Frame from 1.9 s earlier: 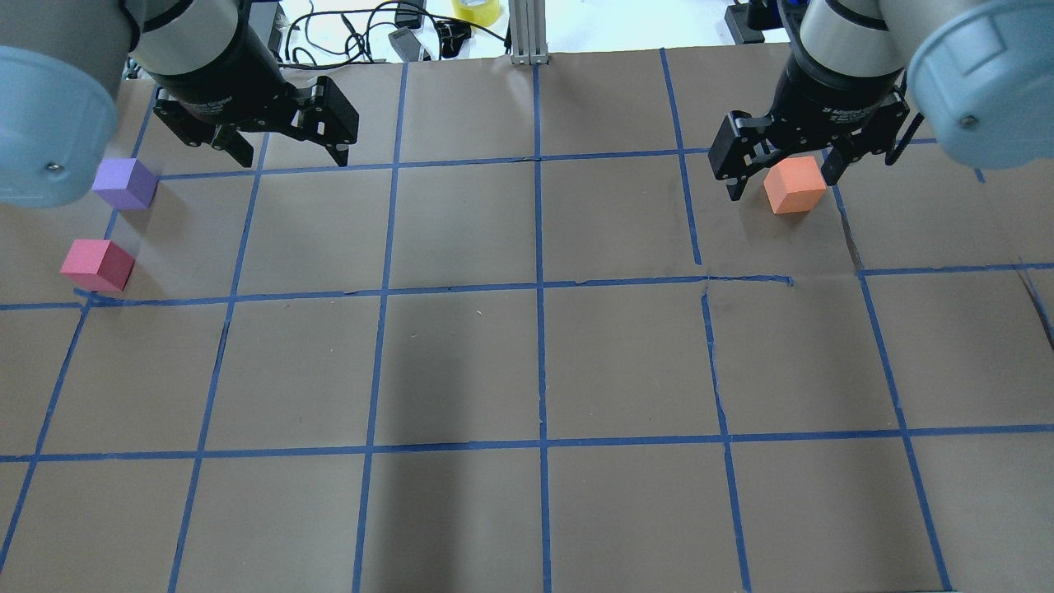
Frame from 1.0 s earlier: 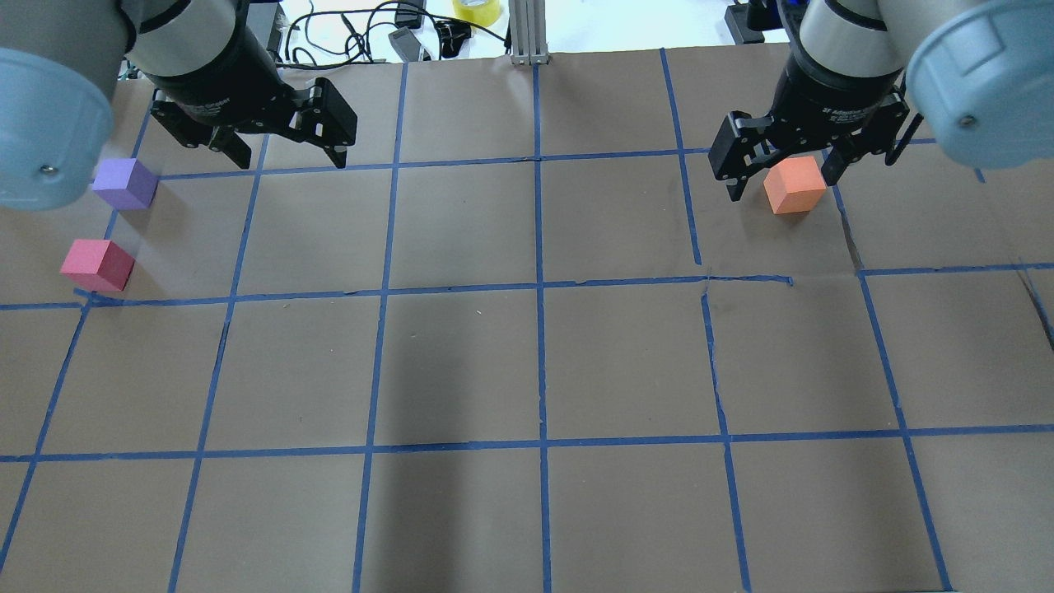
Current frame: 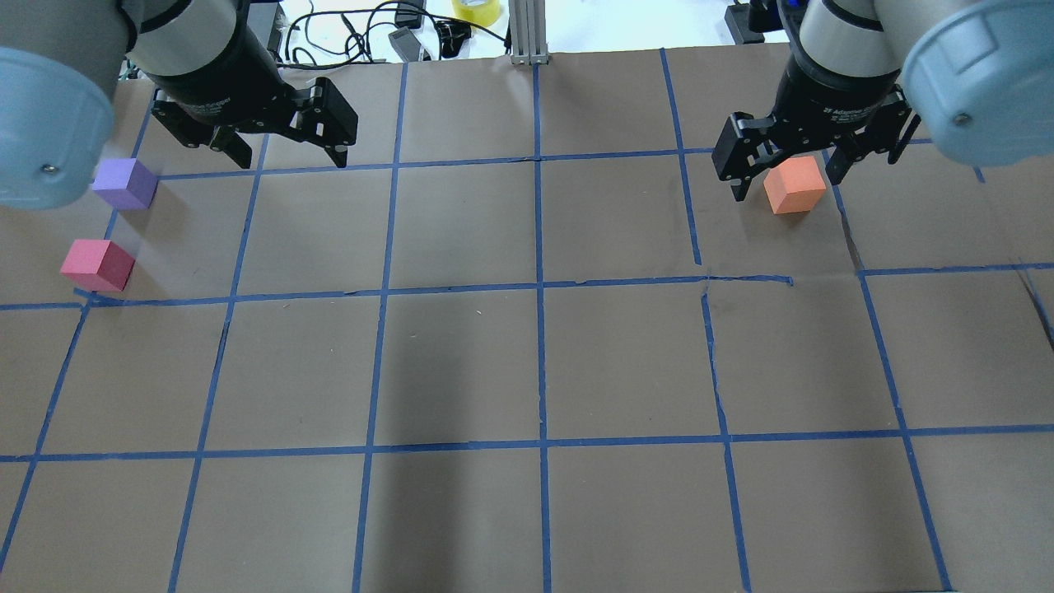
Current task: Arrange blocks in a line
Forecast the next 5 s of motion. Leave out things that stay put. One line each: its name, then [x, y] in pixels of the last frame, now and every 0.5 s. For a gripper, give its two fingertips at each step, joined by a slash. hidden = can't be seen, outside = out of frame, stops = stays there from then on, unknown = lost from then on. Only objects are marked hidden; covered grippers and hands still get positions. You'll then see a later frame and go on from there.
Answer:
orange block: [794, 184] [794, 184] [794, 184] [794, 184] [794, 184] [794, 184] [794, 184] [778, 171] [666, 161] [557, 179] [513, 203]
robot's right gripper: [741, 192]/[829, 178] [748, 183]/[835, 169] [770, 163]/[851, 148] [809, 153]/[873, 136] [784, 162]/[839, 148] [773, 169]/[825, 159] [773, 178]/[822, 170] [764, 168]/[798, 164] [651, 145]/[688, 143] [542, 169]/[577, 168] [494, 198]/[527, 198]

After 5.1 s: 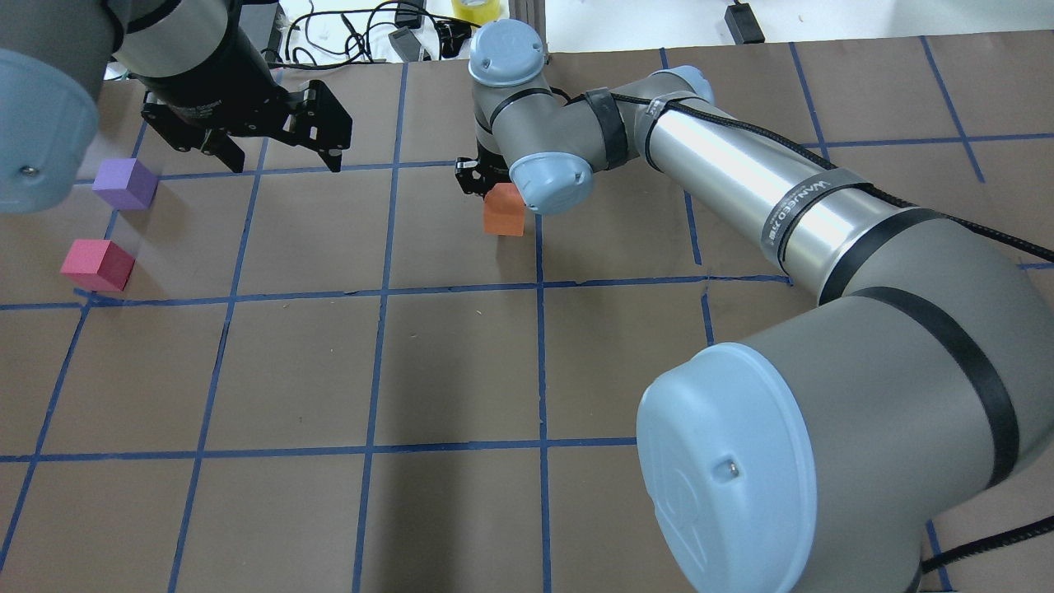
robot's left gripper: [246, 166]/[335, 163] [245, 165]/[334, 163] [246, 167]/[335, 164] [249, 160]/[337, 157] [283, 139]/[363, 136] [362, 142]/[431, 137] [427, 156]/[490, 149] [448, 170]/[507, 162] [460, 188]/[516, 183] [472, 204]/[527, 200] [475, 217]/[528, 214]
robot's right gripper: [490, 201]/[524, 201] [475, 193]/[529, 195] [505, 163]/[566, 165] [623, 139]/[695, 137] [701, 131]/[783, 129] [712, 158]/[799, 155] [721, 174]/[810, 171] [723, 175]/[812, 170] [723, 174]/[812, 169] [723, 174]/[812, 169] [734, 174]/[822, 166]

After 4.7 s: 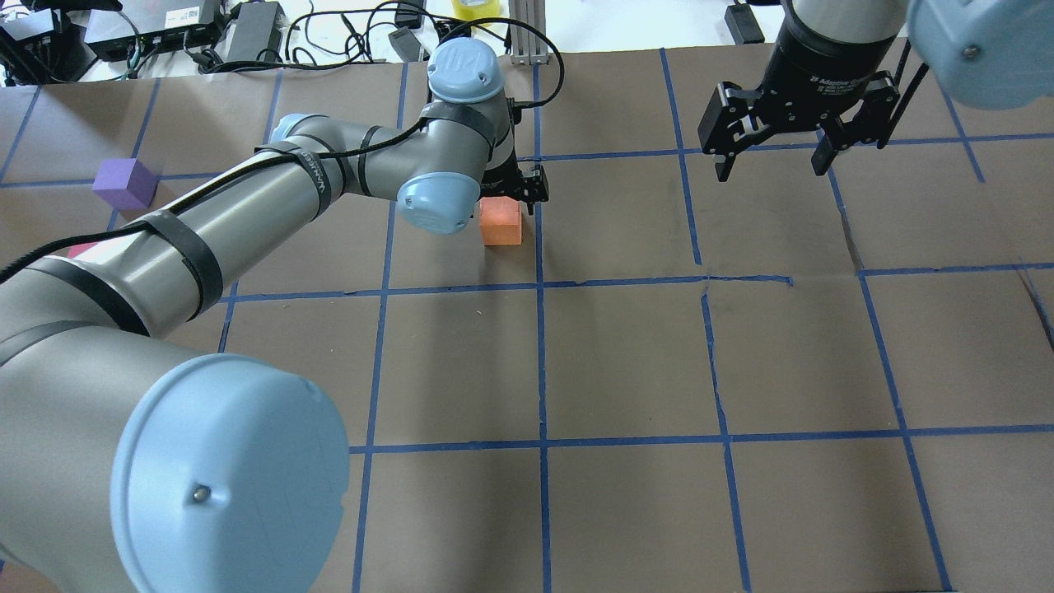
orange block: [501, 217] [501, 217] [469, 203] [433, 187] [306, 180] [185, 178] [104, 188] [95, 195] [90, 200] stops
robot's left gripper: [474, 211]/[528, 207] [477, 219]/[527, 217] [481, 214]/[513, 213] [422, 189]/[454, 184] [303, 166]/[335, 159] [167, 181]/[200, 176] [85, 187]/[117, 184] [75, 195]/[105, 191] [77, 201]/[107, 198] stops
robot's right gripper: [725, 174]/[813, 168] [742, 173]/[830, 164] [744, 174]/[832, 166] [743, 181]/[831, 173] stops

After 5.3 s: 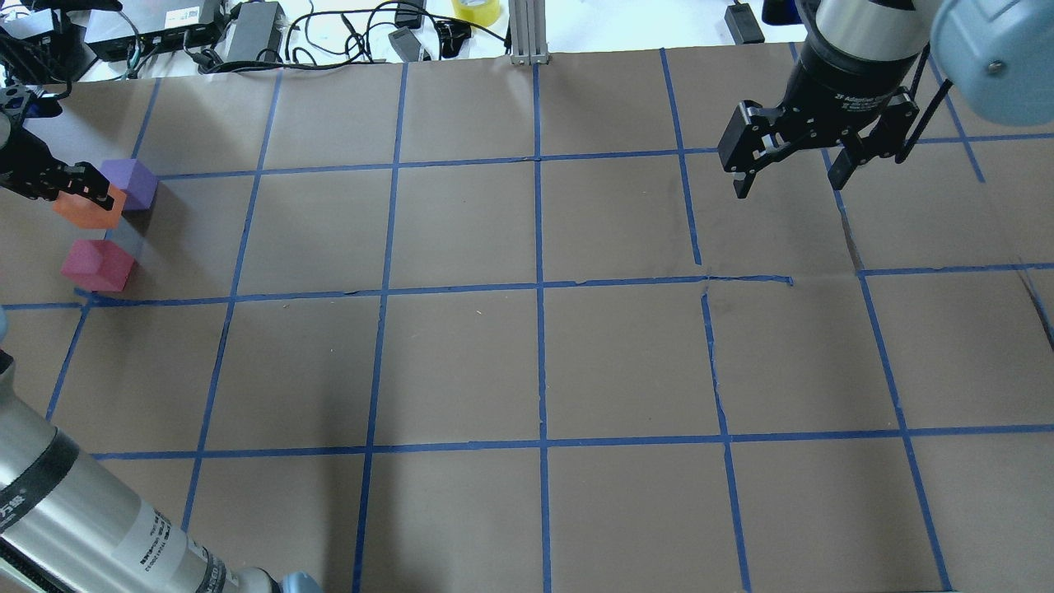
orange block: [89, 204] [98, 212] [104, 218] [109, 223] stops
robot's left gripper: [78, 205]/[107, 204] [86, 213]/[115, 212] [92, 219]/[121, 218] [96, 225]/[125, 224] [99, 227]/[127, 227] [101, 229]/[129, 228] [97, 231]/[135, 230] [79, 217]/[129, 217] [27, 171]/[87, 177] [19, 154]/[92, 155] [158, 138]/[239, 137]

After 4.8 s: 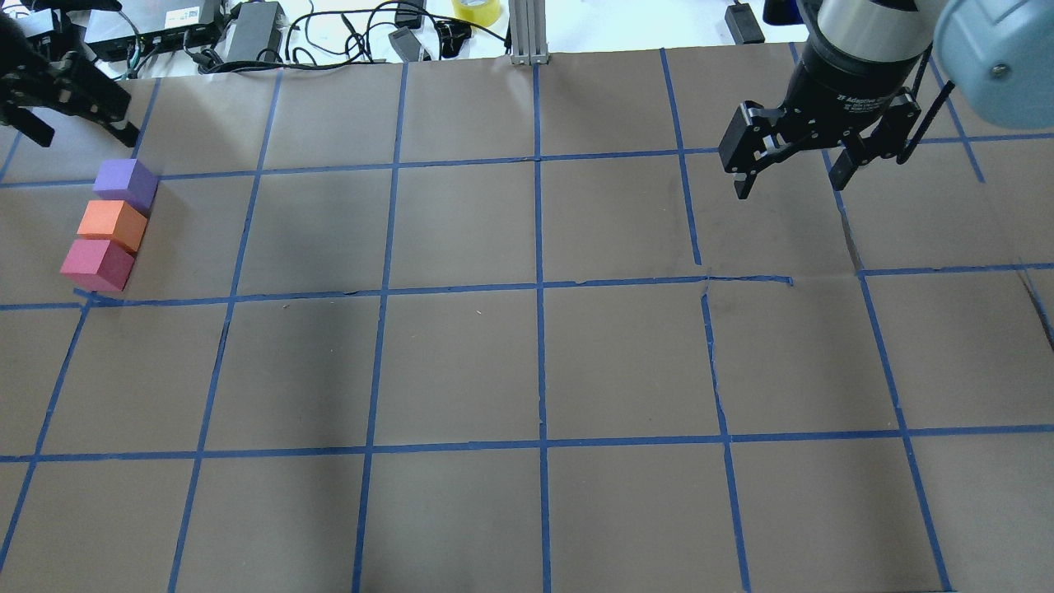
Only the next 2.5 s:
robot's left gripper: [106, 136]/[187, 135] [243, 154]/[329, 152] [268, 162]/[356, 164] [229, 154]/[315, 151] [214, 164]/[301, 159] [204, 167]/[293, 163]

